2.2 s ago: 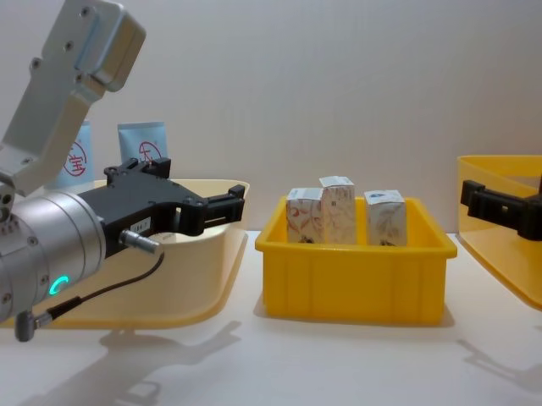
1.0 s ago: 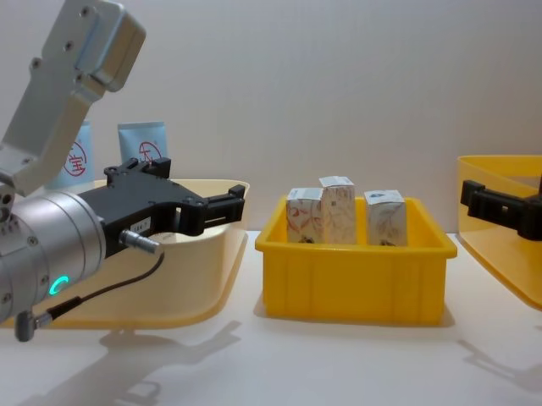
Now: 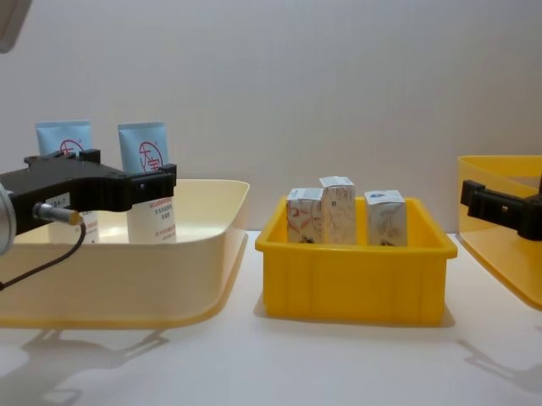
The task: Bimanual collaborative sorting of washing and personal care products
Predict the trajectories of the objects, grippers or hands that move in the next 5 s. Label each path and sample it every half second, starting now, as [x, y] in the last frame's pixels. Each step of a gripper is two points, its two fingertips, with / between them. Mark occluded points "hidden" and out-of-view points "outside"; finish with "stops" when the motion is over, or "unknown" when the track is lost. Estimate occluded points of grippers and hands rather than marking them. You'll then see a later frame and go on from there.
blue and white cleanser tube: [148, 206] [148, 206] [148, 206] [148, 206] [148, 206] [157, 206] [159, 180] [161, 155] [165, 106] [199, 62] [262, 54]
left gripper: [170, 180]/[93, 163] [160, 180]/[85, 180] [161, 181]/[92, 187] [173, 179]/[111, 186] [193, 178]/[134, 188] [190, 181]/[155, 185] [186, 156]/[152, 161] [182, 132]/[149, 137] [182, 82]/[149, 90] [215, 34]/[179, 46] [278, 25]/[237, 38]

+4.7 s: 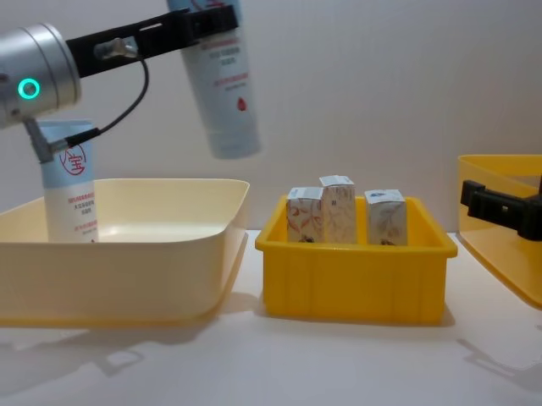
blue and white cleanser tube: [215, 48] [293, 58] [341, 74] [351, 78] [360, 83] [363, 84] [363, 85] [363, 85] [361, 85] [357, 84] [355, 84]
left gripper: [231, 18]/[193, 31] [310, 30]/[266, 42] [361, 47]/[315, 58] [371, 52]/[325, 62] [381, 56]/[334, 66] [384, 57]/[338, 67] [384, 57]/[338, 67] [384, 57]/[338, 67] [384, 57]/[338, 67] [386, 56]/[335, 67] [393, 53]/[330, 69]
right gripper: [469, 195]/[540, 186] [469, 195]/[540, 186] [467, 194]/[540, 185] [455, 156]/[534, 156] [443, 119]/[527, 127] [403, 114]/[486, 121] [365, 142]/[427, 138] [337, 151]/[397, 142] [317, 151]/[371, 142] [309, 149]/[352, 142] [308, 148]/[345, 142]

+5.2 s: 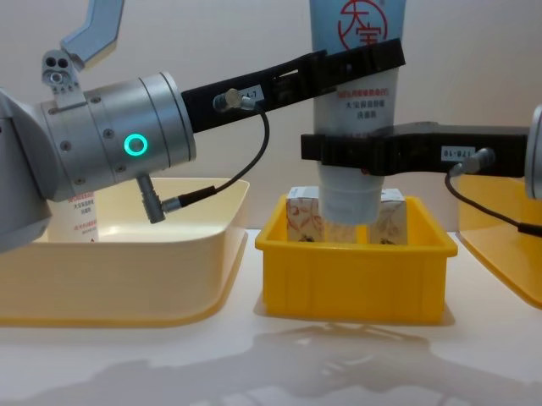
blue and white cleanser tube: [355, 84] [369, 81] [426, 71] [509, 50] hidden hidden hidden hidden hidden hidden hidden
left gripper: [396, 52]/[329, 69] [404, 49]/[316, 72] [406, 48]/[312, 74] stops
right gripper: [307, 147]/[343, 142] [323, 144]/[358, 140] [377, 133]/[414, 130] [462, 113]/[499, 110] outside outside outside outside outside outside outside

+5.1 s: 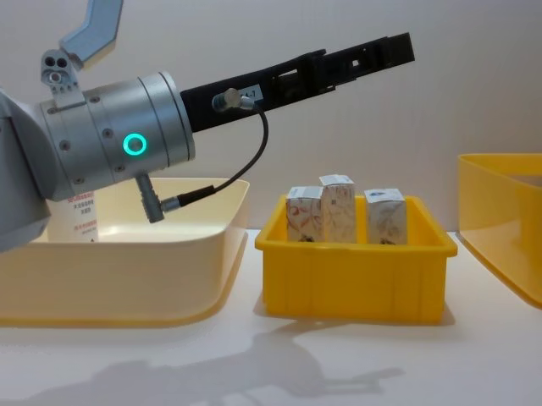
left gripper: [406, 48]/[312, 74] [406, 48]/[312, 74] [406, 49]/[312, 74] [395, 72]/[307, 91] [364, 128]/[292, 131] [326, 165]/[258, 155] [294, 179]/[224, 161] [263, 192]/[190, 167] [238, 203]/[163, 172] stops
right gripper: outside outside outside outside [483, 179]/[540, 174] [467, 194]/[540, 186] [458, 193]/[533, 185] [449, 192]/[525, 184] [435, 191]/[511, 183] [402, 191]/[473, 182] [379, 193]/[449, 180]

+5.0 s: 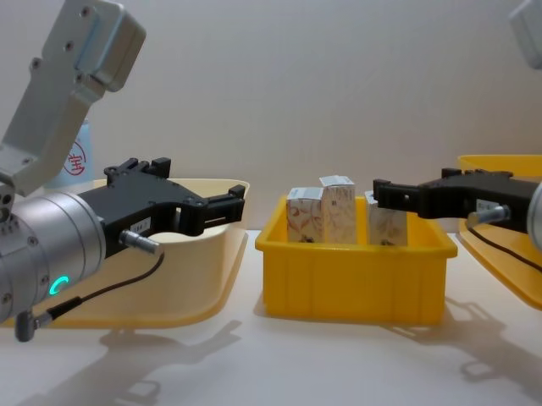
white carton with gray leaf pattern: [386, 239] [386, 239] [386, 239] [386, 239] [385, 239] [385, 230] [404, 181] [422, 133] [466, 89] [533, 78] [540, 115]
right gripper: [379, 193]/[449, 180] [364, 198]/[431, 187] [350, 205]/[415, 195] [348, 216]/[409, 207] [355, 222]/[403, 213] [370, 212]/[395, 205] [390, 165]/[416, 159] [410, 118]/[437, 113] [455, 75]/[483, 71] [524, 61]/[539, 59] [540, 96]/[540, 93]

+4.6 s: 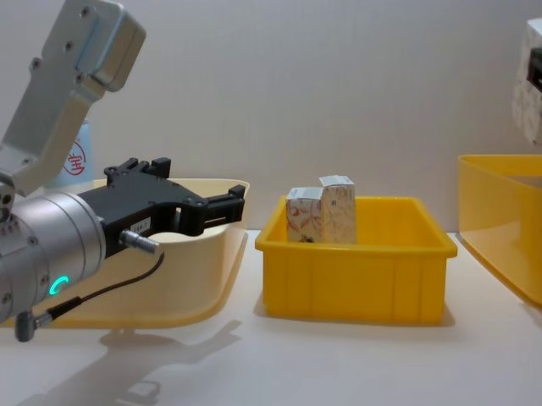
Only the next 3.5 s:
white carton with gray leaf pattern: [540, 83] [540, 124] hidden hidden hidden hidden hidden hidden
right gripper: [534, 66]/[540, 63] [540, 103]/[540, 100] [535, 122]/[540, 119] [528, 140]/[540, 138] [523, 145]/[540, 143] [522, 143]/[540, 140] [508, 149]/[540, 146] [495, 155]/[540, 151]

